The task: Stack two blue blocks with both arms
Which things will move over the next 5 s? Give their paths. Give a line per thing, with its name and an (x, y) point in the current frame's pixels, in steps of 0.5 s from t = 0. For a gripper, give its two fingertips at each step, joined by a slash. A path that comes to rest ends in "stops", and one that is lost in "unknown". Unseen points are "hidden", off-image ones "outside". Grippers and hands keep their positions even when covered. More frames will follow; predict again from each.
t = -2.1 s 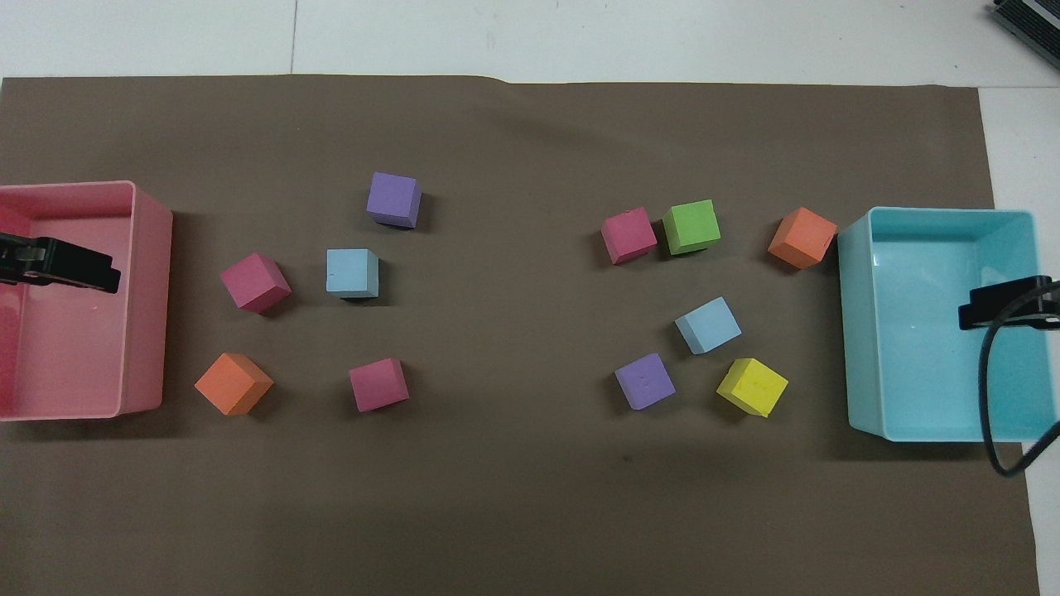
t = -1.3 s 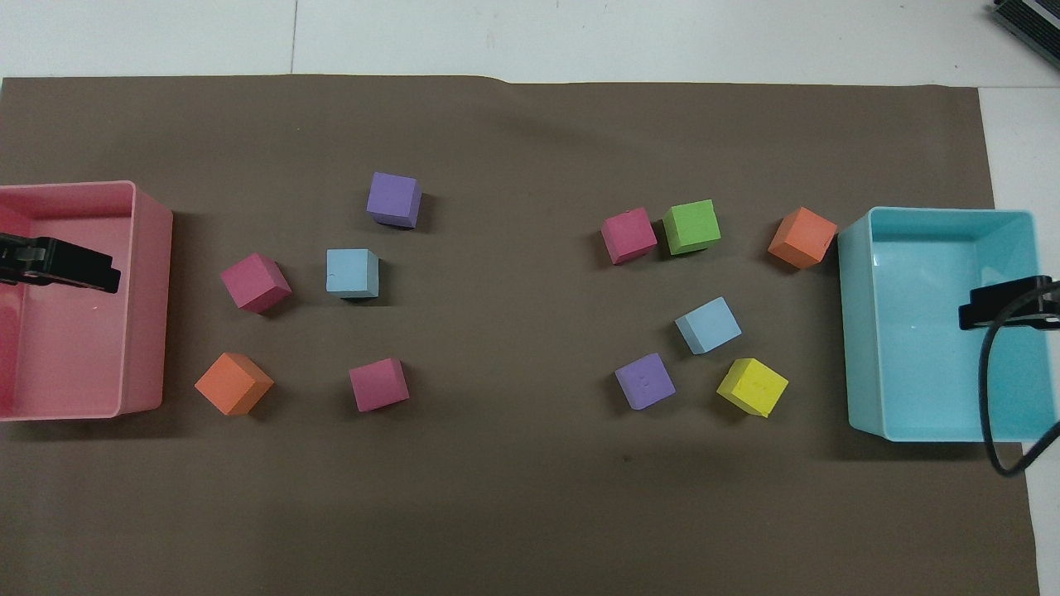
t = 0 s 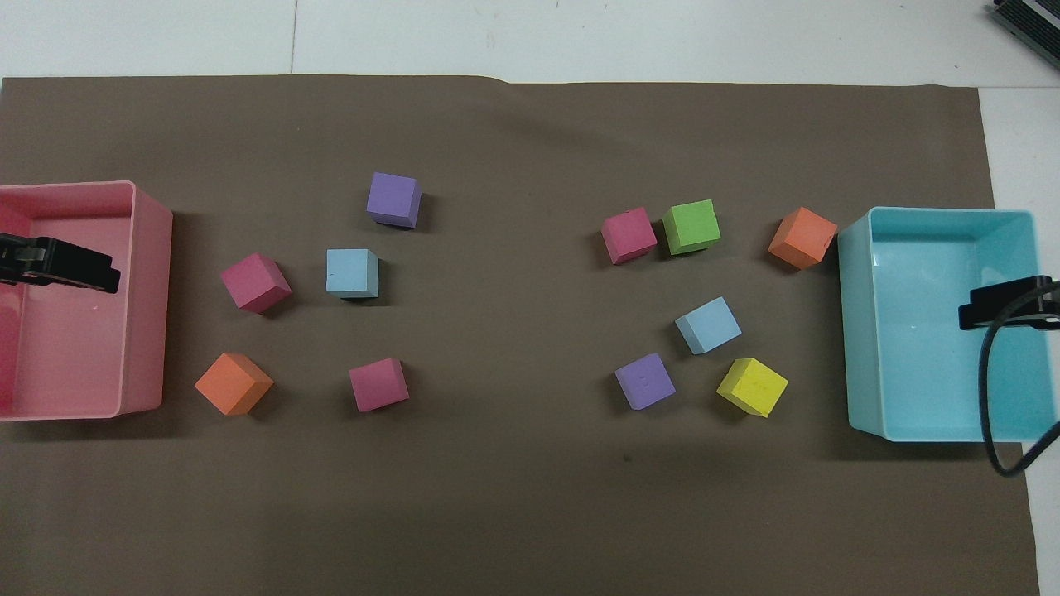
robot's right gripper: outside/(969, 316) outside/(966, 317) outside/(962, 318) outside/(961, 319) outside/(961, 319) outside/(961, 320) (1058, 329)/(959, 323) (1050, 343)/(950, 340) (910, 331)/(824, 337) (826, 325)/(755, 339) (761, 307)/(706, 337)

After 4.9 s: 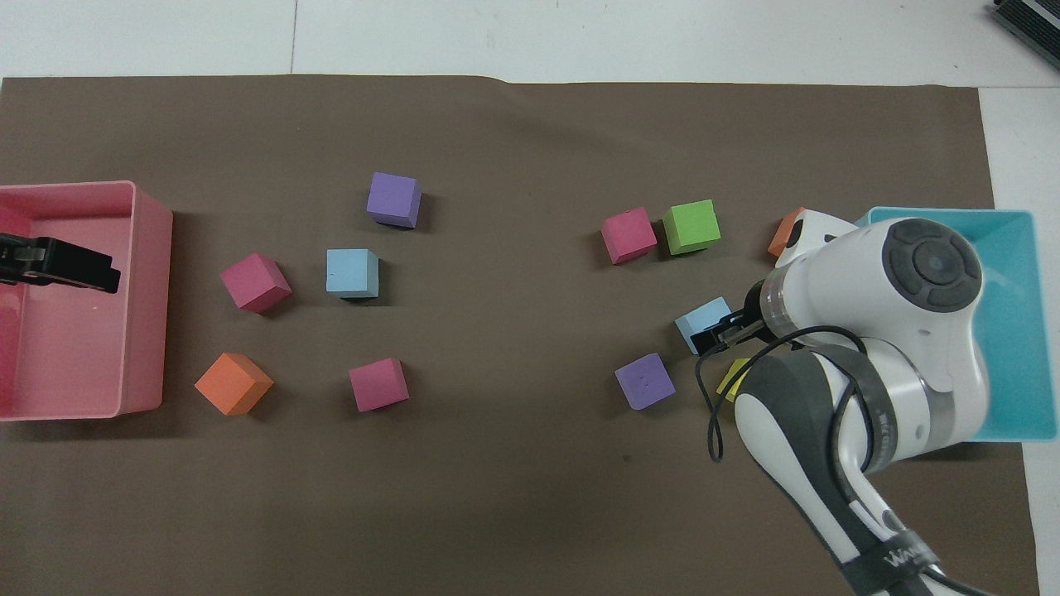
light blue block: (707, 324) (707, 324) (707, 324) (707, 324) (704, 323) (708, 314) (725, 301) (697, 278) (618, 266) hidden hidden
robot's right gripper: (762, 308)/(704, 336) (752, 320)/(700, 348) (740, 322)/(690, 349) (735, 330)/(687, 356) (725, 336)/(692, 352) (725, 331)/(696, 342) (754, 326)/(721, 336) (736, 305)/(702, 315) (636, 289)/(601, 295) (550, 301)/(516, 305) (533, 307)/(501, 310)

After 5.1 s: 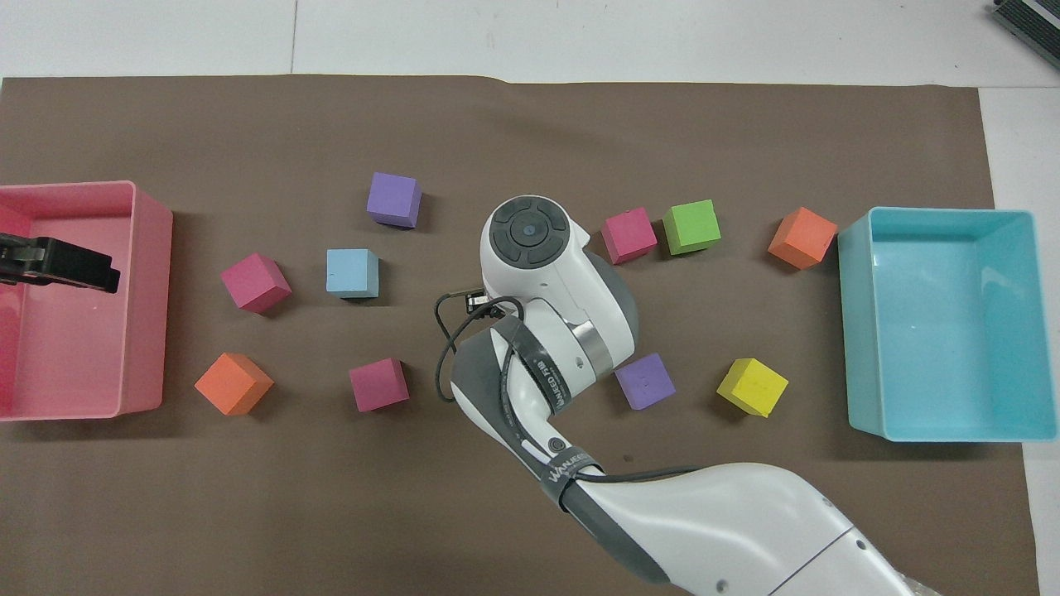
robot's left gripper: (102, 278)/(5, 271) (102, 278)/(5, 271) (107, 279)/(11, 271) (134, 239)/(43, 231) (232, 217)/(156, 209) (329, 240)/(264, 234) (361, 266)/(300, 259) (366, 268)/(307, 262) (378, 273)/(320, 271) (375, 276)/(323, 276) (367, 275)/(332, 276)
robot's right gripper: (531, 308)/(499, 312) (531, 322)/(500, 325) (530, 326)/(501, 329) (537, 320)/(479, 325) (574, 277)/(509, 271) (624, 265)/(566, 250) (619, 280)/(571, 260) (609, 291)/(572, 270) (582, 300)/(571, 292) (565, 301)/(565, 300) (558, 308)/(558, 308)

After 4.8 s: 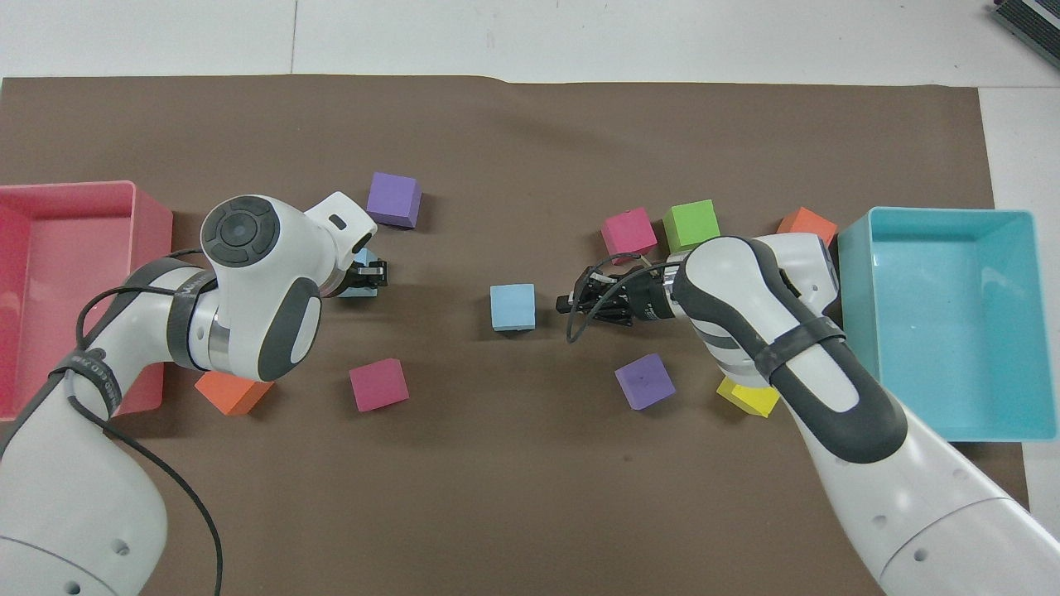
light blue block: (351, 273) (394, 266) (443, 266) hidden hidden hidden hidden hidden hidden hidden hidden
robot's left gripper: (368, 276)/(332, 277) (385, 266)/(348, 268) (458, 267)/(419, 268) (504, 294)/(467, 294) (521, 306)/(484, 307) (526, 303)/(489, 304) stops

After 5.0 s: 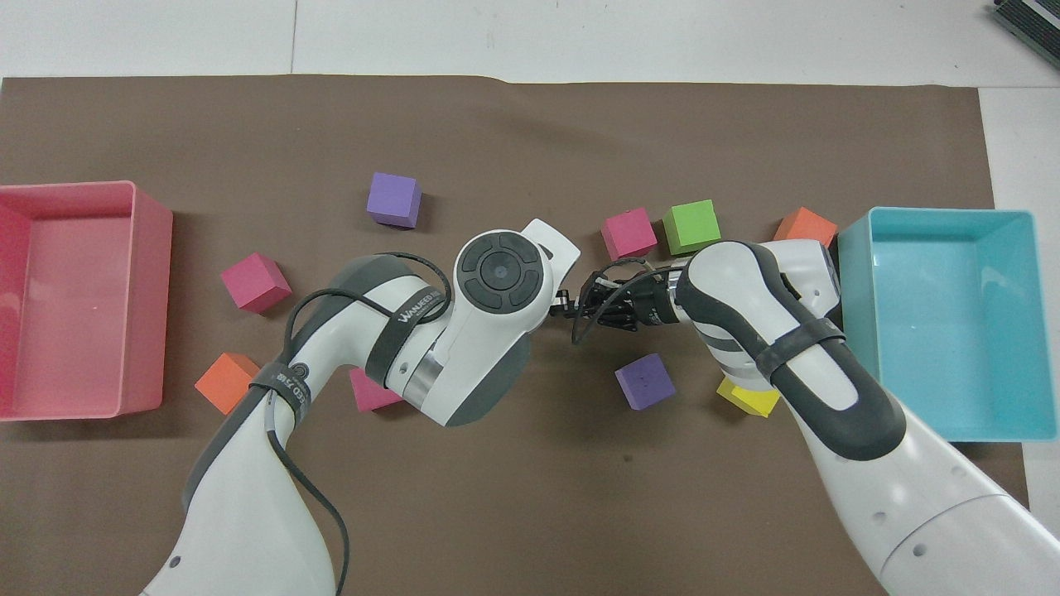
robot's left gripper: (530, 307)/(494, 311) (529, 306)/(493, 311) (527, 305)/(491, 309) (531, 303)/(487, 309) (540, 300)/(479, 308) (489, 286)/(420, 296) (348, 291)/(269, 296) (225, 269)/(134, 271) (136, 256)/(36, 259) (137, 257)/(36, 260) (96, 258)/outside
robot's right gripper: (564, 310)/(563, 309) (564, 310)/(563, 309) (564, 310)/(563, 310) (563, 310)/(563, 310) (563, 310)/(562, 310) (564, 306)/(564, 306) (593, 292)/(593, 292) (683, 264)/(657, 261) (743, 236)/(678, 237) (805, 236)/(731, 240) (945, 271)/(857, 268)

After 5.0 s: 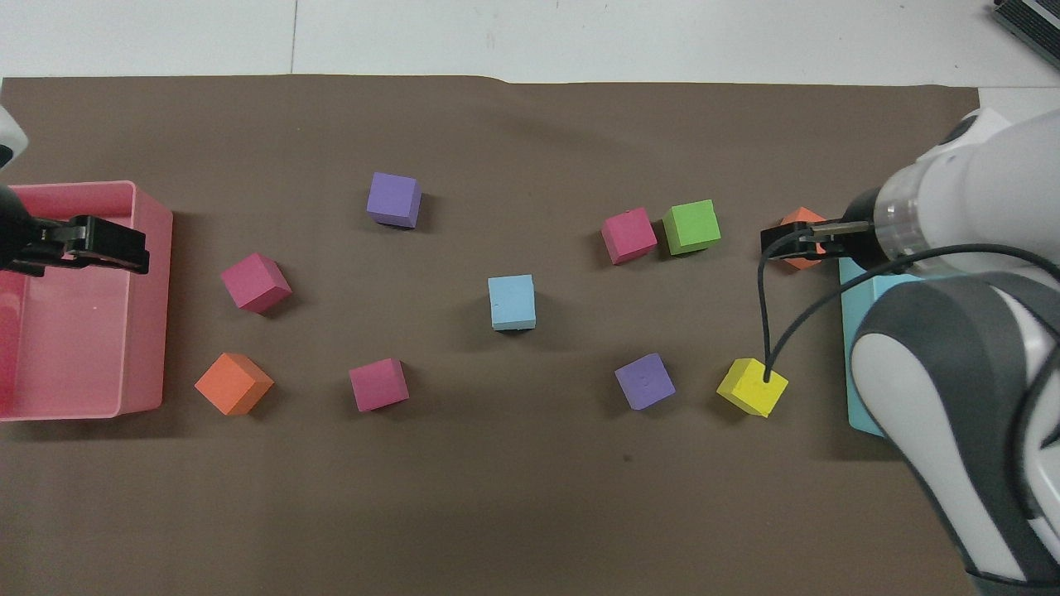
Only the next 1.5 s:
robot's left gripper: (97, 258)/outside (95, 282)/outside stops
robot's right gripper: (941, 270)/(853, 267) (1049, 297)/(951, 290) (1057, 304)/(957, 300) (1048, 306)/(947, 306)

